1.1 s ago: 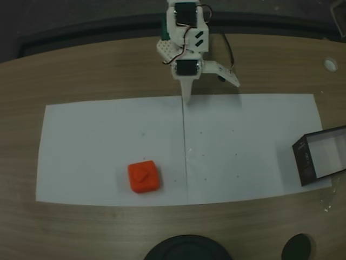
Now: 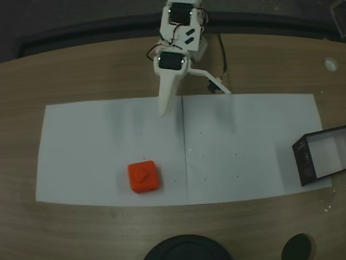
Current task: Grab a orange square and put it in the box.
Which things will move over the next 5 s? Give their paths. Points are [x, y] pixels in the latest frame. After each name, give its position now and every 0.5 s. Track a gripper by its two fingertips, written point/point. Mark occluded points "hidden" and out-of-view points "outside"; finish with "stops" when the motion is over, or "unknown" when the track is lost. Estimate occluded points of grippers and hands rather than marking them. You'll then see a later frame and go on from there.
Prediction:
orange cube: [144, 177] [144, 177] [144, 177] [144, 177] [148, 175] [308, 128] [345, 112] [340, 134] [331, 147] [322, 160] [320, 162]
gripper: [162, 113]/[166, 117] [162, 120]/[169, 116] [157, 174]/[165, 147] [146, 185]/[156, 158] [147, 192]/[151, 179] [321, 136]/[309, 132] outside outside outside outside/[345, 142] [221, 16]/[221, 16]

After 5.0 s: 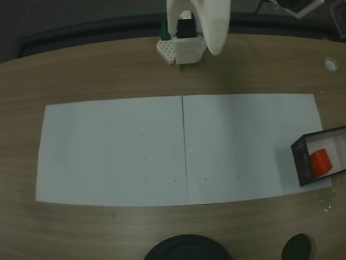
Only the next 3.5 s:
gripper: [221, 16]/[221, 16] outside outside [170, 8]/[170, 8] [184, 85]/[184, 85] [182, 117]/[182, 117] [181, 112]/[181, 112] [181, 112]/[181, 111]

